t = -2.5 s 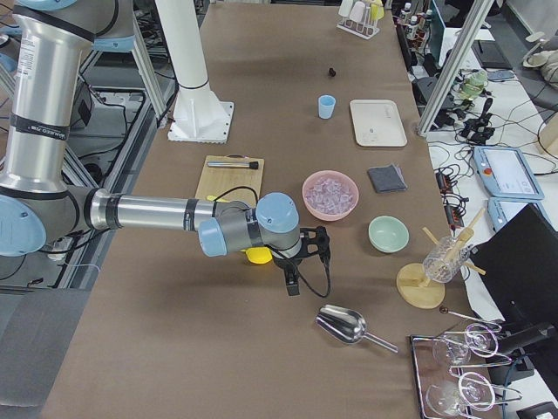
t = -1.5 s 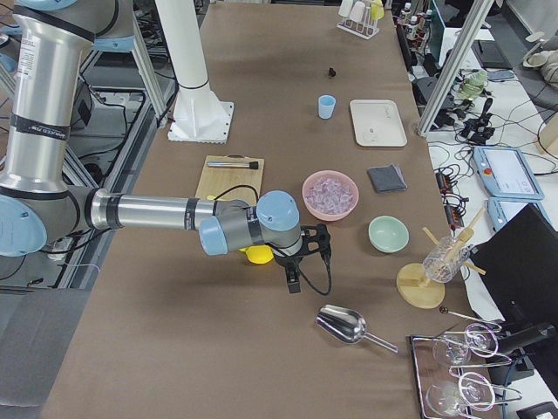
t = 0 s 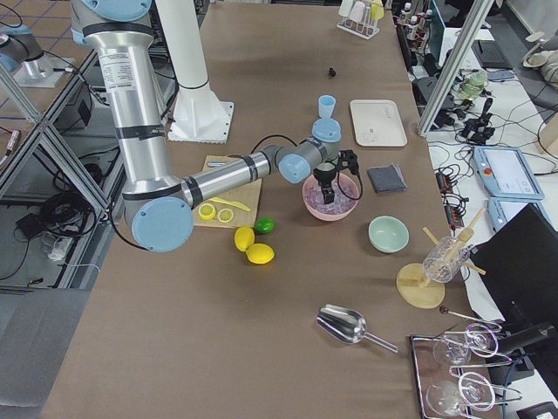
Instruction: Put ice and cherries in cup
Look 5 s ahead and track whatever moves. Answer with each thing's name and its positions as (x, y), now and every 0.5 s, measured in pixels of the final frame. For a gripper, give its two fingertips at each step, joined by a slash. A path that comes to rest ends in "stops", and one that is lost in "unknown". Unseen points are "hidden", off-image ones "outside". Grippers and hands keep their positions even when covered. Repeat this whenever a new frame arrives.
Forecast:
clear ice cube: (325, 202) (325, 202) (325, 202) (325, 202) (328, 179) (330, 146) (328, 119) hidden hidden hidden hidden
robot's right gripper: (321, 186)/(327, 203) (320, 192)/(324, 202) (320, 195)/(323, 204) (320, 197)/(322, 203) (323, 186)/(325, 192) (330, 141)/(331, 146) (328, 104)/(327, 109) (332, 94)/(330, 98) (328, 91)/(327, 96) (326, 90)/(324, 100) (327, 114)/(329, 130)

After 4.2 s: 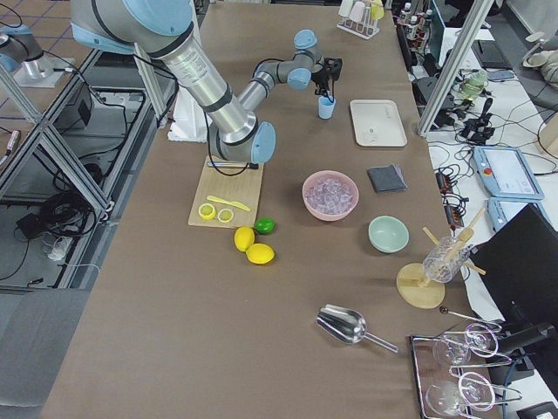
clear ice cube: (333, 202) (333, 202) (333, 202) (333, 202) (333, 202) (333, 202) (333, 202) (338, 185) (339, 157) (332, 124) (324, 91)
robot's right gripper: (327, 91)/(326, 96) (324, 95)/(324, 111) (329, 136)/(334, 153) (326, 174)/(334, 191) (324, 189)/(333, 203) (325, 197)/(331, 206) (326, 199)/(329, 204) (329, 189)/(332, 194) (336, 138)/(338, 143) (329, 96)/(329, 100) (322, 85)/(322, 88)

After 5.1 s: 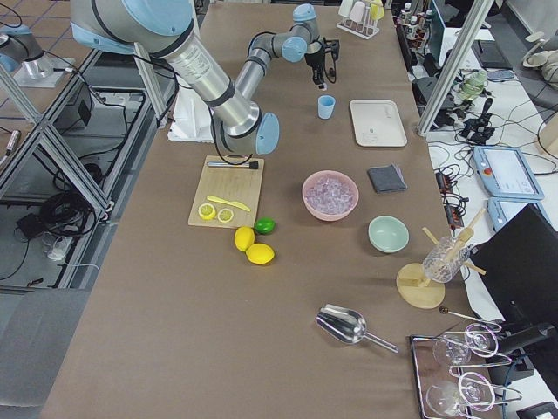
clear ice cube: (330, 204) (330, 204) (330, 204) (330, 204) (330, 204) (330, 204) (330, 204) (332, 196) (333, 185) (335, 173) (332, 149)
robot's right gripper: (322, 84)/(322, 88) (326, 84)/(326, 88) (326, 85)/(326, 92) (325, 93)/(325, 104) (325, 130)/(329, 142) (322, 177)/(329, 188) (322, 197)/(331, 206) (320, 204)/(328, 211) (321, 206)/(325, 209) (333, 173)/(336, 177) (328, 119)/(329, 123)

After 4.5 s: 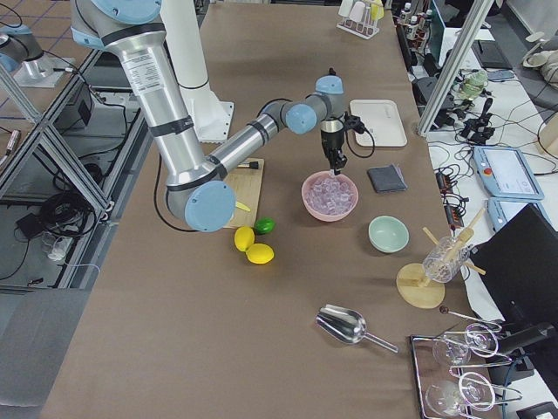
clear ice cube: (335, 173) (332, 148) (330, 123) (327, 98) hidden hidden hidden hidden hidden hidden hidden
robot's left gripper: outside outside outside outside outside outside/(308, 3) (333, 28)/(333, 34) (348, 47)/(349, 55) (342, 63)/(341, 71) (340, 65)/(337, 74) (340, 65)/(336, 74)
robot's right gripper: (333, 171)/(337, 175) (327, 118)/(329, 122) (327, 92)/(327, 96) (327, 91)/(327, 95) (326, 88)/(327, 101) (336, 110)/(340, 126) (359, 153)/(368, 173) (372, 211)/(383, 237) (336, 287)/(343, 319) (320, 288)/(324, 321) (309, 286)/(312, 320)

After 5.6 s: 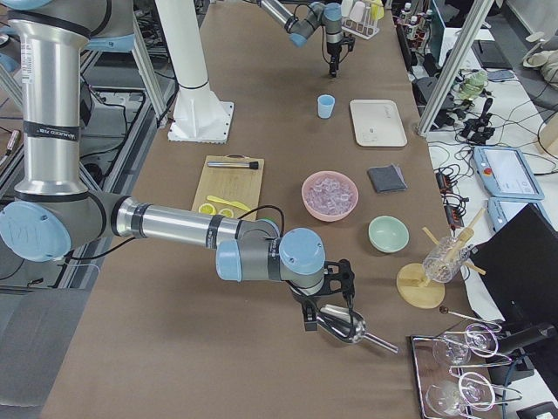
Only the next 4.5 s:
dark cherries: (332, 72) (331, 72) (333, 73) (340, 74) (339, 80) (334, 89) (330, 97) hidden hidden hidden
robot's left gripper: (335, 70)/(332, 77) (331, 74)/(330, 78) (336, 71)/(335, 73) (345, 72)/(344, 73) (339, 87)/(339, 89) (333, 93)/(333, 95) (332, 91)/(332, 94) (332, 79)/(332, 85) (330, 32)/(331, 38) (315, 3)/(315, 9)

